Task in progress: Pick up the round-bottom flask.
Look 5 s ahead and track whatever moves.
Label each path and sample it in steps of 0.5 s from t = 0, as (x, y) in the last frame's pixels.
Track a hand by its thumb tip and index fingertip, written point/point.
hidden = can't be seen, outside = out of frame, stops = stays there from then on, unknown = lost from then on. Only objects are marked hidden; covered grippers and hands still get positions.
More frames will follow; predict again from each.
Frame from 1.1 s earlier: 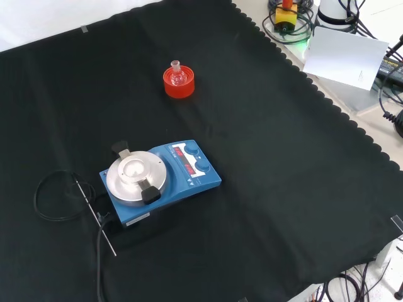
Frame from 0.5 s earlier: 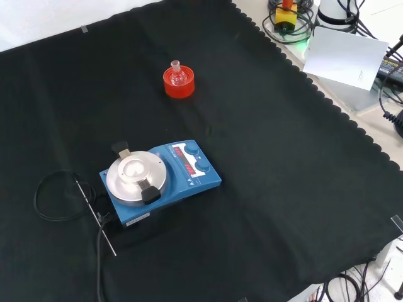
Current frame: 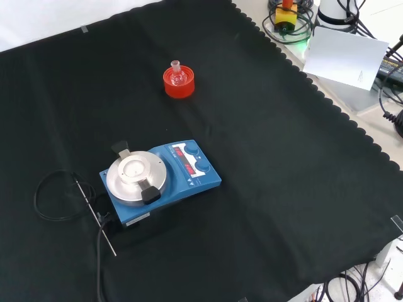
white five-fingered robot hand: outside outside outside (187, 30)/(151, 19) (181, 44)/(148, 32) (183, 53)/(155, 47) (185, 59)/(158, 53) (184, 65)/(158, 60) (184, 69)/(158, 65) (183, 69)/(159, 66) (183, 69)/(162, 67)

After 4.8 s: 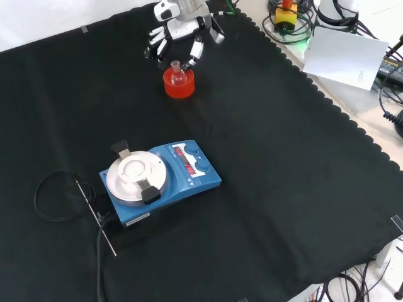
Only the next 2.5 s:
clear round-bottom flask: (178, 75) (178, 75) (178, 75) (178, 75) (176, 72) (171, 64)
white five-fingered robot hand: (183, 69)/(161, 67) (183, 69)/(164, 67) (183, 69)/(165, 67) (184, 70)/(166, 67) (182, 67)/(165, 64) (179, 61)/(161, 55)

